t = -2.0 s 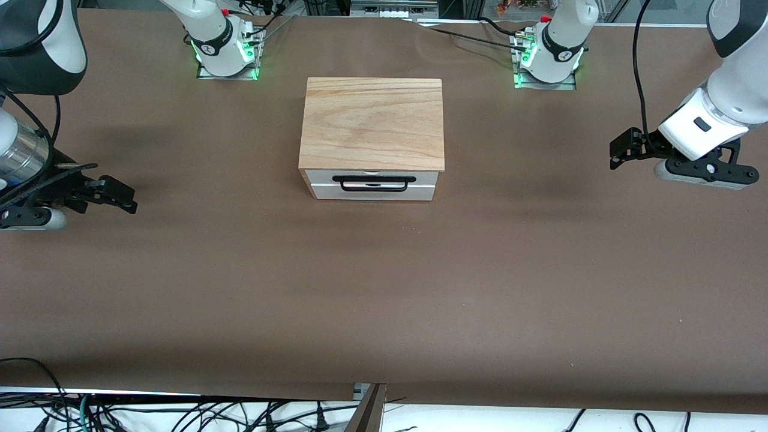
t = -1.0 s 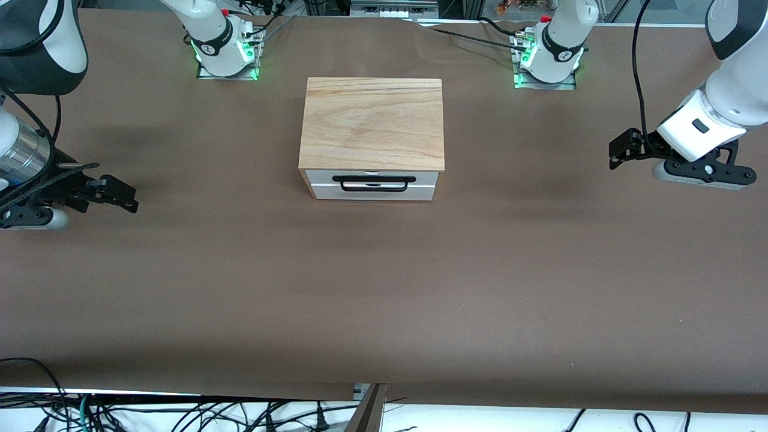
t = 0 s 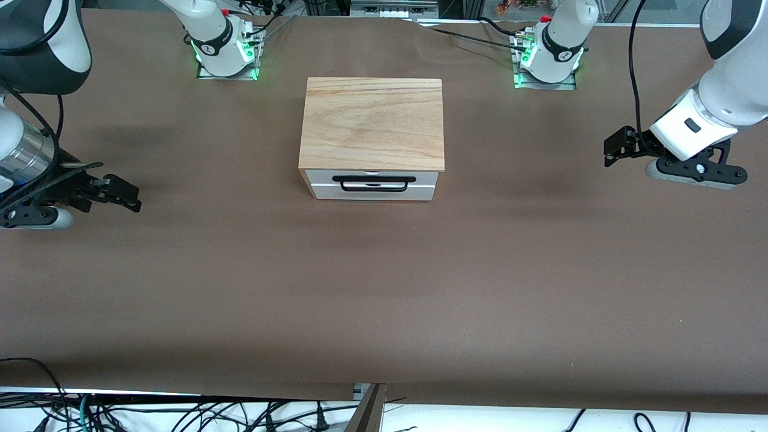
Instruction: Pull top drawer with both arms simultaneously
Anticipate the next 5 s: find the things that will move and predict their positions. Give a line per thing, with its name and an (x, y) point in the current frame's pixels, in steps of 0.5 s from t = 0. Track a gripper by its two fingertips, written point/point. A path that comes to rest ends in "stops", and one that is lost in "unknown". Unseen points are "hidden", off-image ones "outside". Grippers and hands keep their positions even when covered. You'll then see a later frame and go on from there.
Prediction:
robot's left gripper: (608, 162)/(654, 169) (595, 159)/(641, 167) (593, 158)/(639, 167) (586, 157)/(631, 166) (523, 155)/(555, 168) (450, 160)/(468, 176) (415, 177)/(420, 191) (403, 183)/(405, 196) (392, 178)/(393, 186) (392, 182)/(393, 185) (399, 187)/(399, 190)
robot's right gripper: (92, 208)/(137, 208) (92, 208)/(137, 208) (92, 208)/(137, 208) (105, 210)/(148, 210) (189, 220)/(217, 219) (265, 235)/(275, 234) (312, 227)/(314, 218) (339, 208)/(340, 196) (344, 192)/(341, 179) (350, 189)/(348, 179) (351, 184)/(351, 181)

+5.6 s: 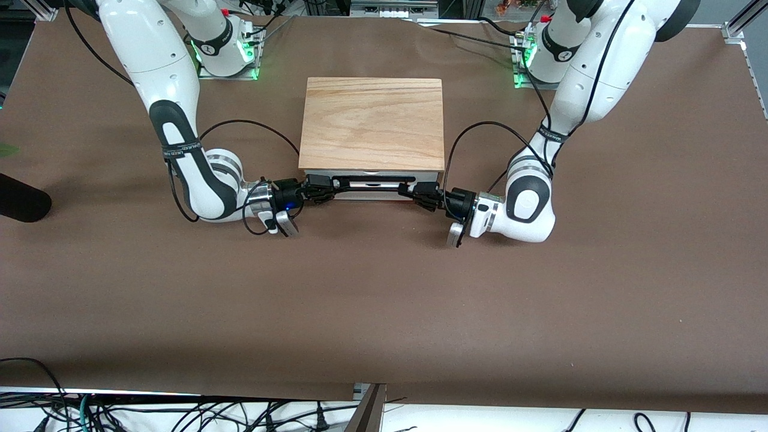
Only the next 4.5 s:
white-fronted wooden top drawer with black handle: (372, 139) (371, 151) (371, 168) (371, 180) (371, 186) stops
robot's left gripper: (399, 187)/(399, 190) (399, 198)/(400, 201) (397, 223)/(397, 225) (398, 234)/(399, 236) (398, 240)/(399, 243) (410, 238)/(412, 247) (437, 245)/(445, 261) (482, 226)/(505, 248) (551, 194)/(590, 213) (620, 194)/(668, 203)
robot's right gripper: (351, 185)/(351, 182) (352, 197)/(351, 194) (348, 220)/(347, 218) (349, 232)/(348, 230) (345, 244)/(345, 242) (325, 268)/(322, 259) (295, 272)/(299, 271) (233, 263)/(258, 262) (167, 250)/(207, 246) (88, 203)/(133, 202)

